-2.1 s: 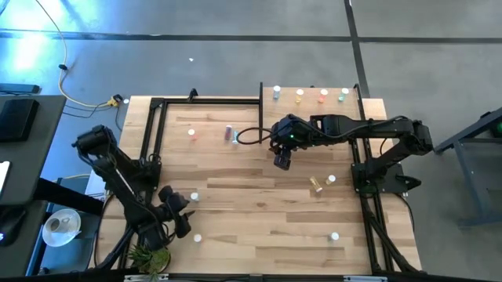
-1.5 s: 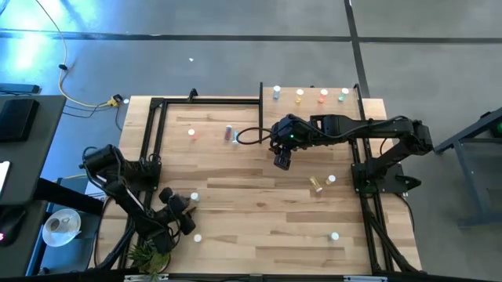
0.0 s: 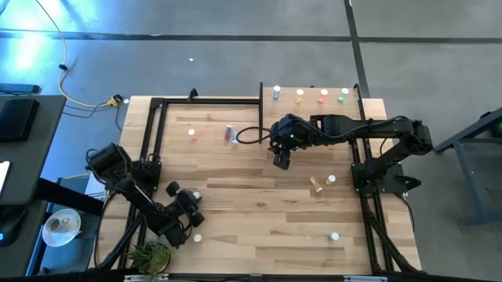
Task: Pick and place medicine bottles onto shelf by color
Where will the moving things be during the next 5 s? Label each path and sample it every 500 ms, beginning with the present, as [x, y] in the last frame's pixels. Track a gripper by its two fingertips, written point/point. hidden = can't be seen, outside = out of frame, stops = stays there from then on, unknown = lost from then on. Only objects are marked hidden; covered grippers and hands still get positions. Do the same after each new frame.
green bottle with white cap: [198, 197] [212, 191] [227, 186] [237, 180] [240, 173] [244, 166] [244, 164] [244, 163] [244, 163] [249, 158] [255, 153]
robot's left gripper: [199, 192]/[202, 196] [208, 189]/[211, 194] [231, 188]/[231, 193] [246, 172]/[246, 178] [252, 164]/[252, 169] [253, 163]/[253, 168] [253, 163]/[253, 168] [253, 160]/[254, 165] stops
robot's right gripper: [269, 149]/[271, 141] [269, 152]/[271, 143] [268, 167]/[267, 158] [264, 171]/[262, 161] [257, 171]/[255, 159] [247, 169]/[247, 158] [243, 168]/[243, 157] [243, 169]/[243, 157] [243, 166]/[243, 159] [244, 165]/[243, 160] [250, 160]/[250, 154]

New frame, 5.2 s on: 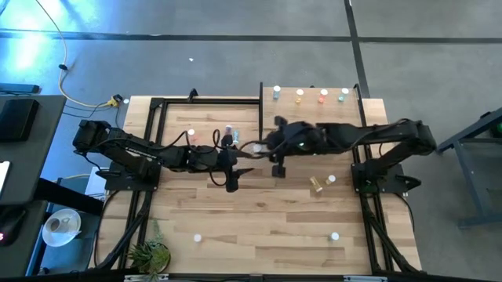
green bottle with white cap: [257, 150] [287, 135] [316, 120] [337, 110] [346, 110] stops
robot's right gripper: [257, 151]/[257, 146] [290, 123]/[292, 117] [319, 112]/[323, 109] [336, 107]/[341, 106] [343, 105]/[348, 105] [342, 104]/[347, 105] [341, 105]/[346, 106] [341, 106]/[346, 107] [339, 106]/[347, 107] [341, 105]/[349, 106] [344, 102]/[352, 104]

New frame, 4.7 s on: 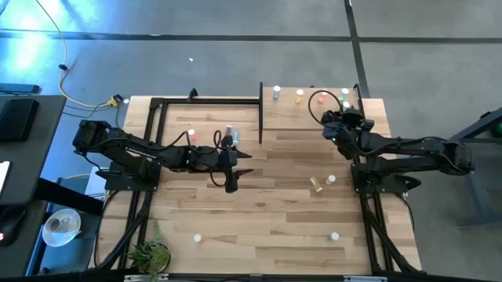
robot's left gripper: [252, 157]/[254, 169] [252, 157]/[254, 169] [252, 157]/[254, 169] [250, 152]/[253, 163] [249, 146]/[252, 158] stops
robot's right gripper: [342, 104]/[350, 105] [344, 100]/[352, 101] [337, 101]/[346, 100] [320, 119]/[328, 114] [316, 149]/[320, 142] [327, 165]/[331, 160] [330, 179]/[333, 172] [330, 177]/[337, 171] [328, 178]/[335, 173] stops

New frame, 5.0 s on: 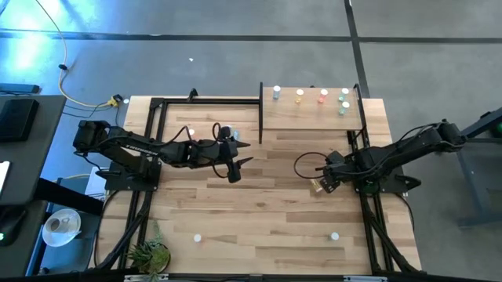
yellow bottle with white cap: hidden hidden hidden [314, 164] [315, 123] [302, 104] hidden hidden hidden hidden hidden
robot's right gripper: [329, 180]/[334, 175] [330, 180]/[334, 177] [327, 178]/[330, 176] [317, 162]/[320, 160] [313, 126]/[316, 123] [308, 104]/[312, 101] [299, 109]/[302, 105] stops

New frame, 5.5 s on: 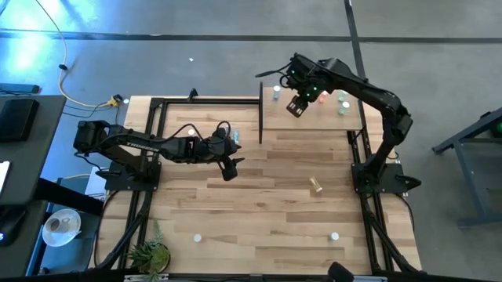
pink bottle with white cap: [198, 238] [198, 238] [198, 238] [198, 238] [198, 238] [198, 238] [198, 238] [199, 238] [200, 237] [202, 235] [207, 230]
robot's left gripper: [241, 148]/[244, 158] [241, 150]/[243, 161] [229, 159]/[231, 170] [214, 192]/[214, 204] [196, 215]/[195, 227] [189, 225]/[189, 237] [193, 235]/[193, 247] [199, 234]/[199, 246] [201, 233]/[202, 243] [203, 233]/[204, 239] [206, 231]/[207, 236]
robot's right gripper: [298, 105]/[302, 100] [298, 105]/[302, 99] [301, 120]/[304, 113] [290, 142]/[293, 135] [285, 156]/[286, 148] [282, 158]/[284, 150] stops

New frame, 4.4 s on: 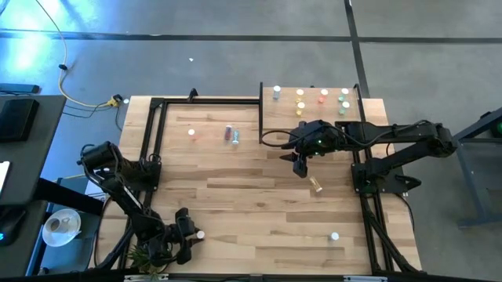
pink bottle with white cap: [202, 235] [203, 233] [220, 222] [246, 202] [258, 185] [260, 178] [262, 170] hidden hidden hidden hidden
robot's left gripper: [203, 233]/[203, 240] [204, 232]/[205, 238] [220, 221]/[221, 226] [247, 203]/[247, 208] [260, 183]/[260, 188] [261, 175]/[261, 180] [263, 168]/[263, 173] [267, 165]/[268, 170] stops
robot's right gripper: [280, 157]/[282, 149] [280, 157]/[282, 149] [281, 158]/[283, 150] [287, 160]/[288, 153] [283, 165]/[283, 157] [270, 170]/[269, 162] [263, 174]/[262, 165] [262, 171]/[261, 162] [262, 169]/[261, 161] stops

